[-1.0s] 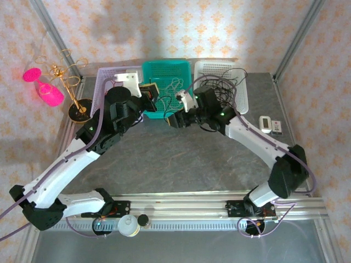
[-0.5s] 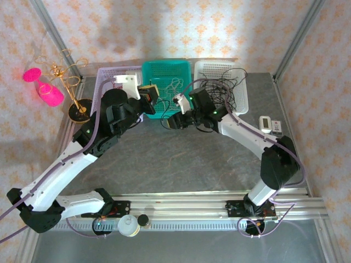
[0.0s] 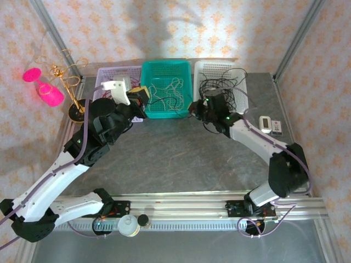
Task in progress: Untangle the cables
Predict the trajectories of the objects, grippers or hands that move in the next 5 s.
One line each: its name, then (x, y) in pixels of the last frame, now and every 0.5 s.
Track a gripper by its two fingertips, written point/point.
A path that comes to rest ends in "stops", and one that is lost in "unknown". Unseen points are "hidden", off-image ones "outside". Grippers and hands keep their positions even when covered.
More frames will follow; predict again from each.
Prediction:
thin black cable: (184, 116) (188, 108) (188, 105) (186, 111) (180, 120) (174, 130) (179, 98) (190, 62) (217, 61) (224, 76) (224, 84)
robot's left gripper: (145, 88)/(145, 88) (135, 111)/(135, 111) (137, 123)/(137, 123) (137, 134)/(137, 134) (141, 126)/(141, 126) (153, 100)/(153, 100) (151, 94)/(153, 95) (141, 94)/(161, 95) (144, 98)/(163, 99) (145, 102)/(163, 103) (149, 103)/(167, 104)
robot's right gripper: (189, 108)/(190, 108) (216, 94)/(216, 94) (222, 74)/(222, 75) (227, 86)/(226, 89) (204, 79)/(207, 83) (165, 124)/(169, 117) (162, 113)/(162, 113) (207, 67)/(207, 67) (216, 76)/(217, 76) (228, 84)/(228, 84) (224, 83)/(232, 85)

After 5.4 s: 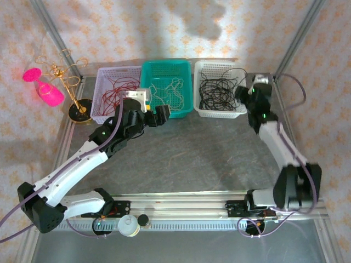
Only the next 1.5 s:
robot's left gripper: (149, 106)/(166, 107) (149, 120)/(163, 119) (150, 121)/(163, 120) (95, 127)/(115, 121)
robot's right gripper: (240, 88)/(249, 91) (241, 136)/(255, 139) (242, 124)/(256, 127) (238, 119)/(256, 123)

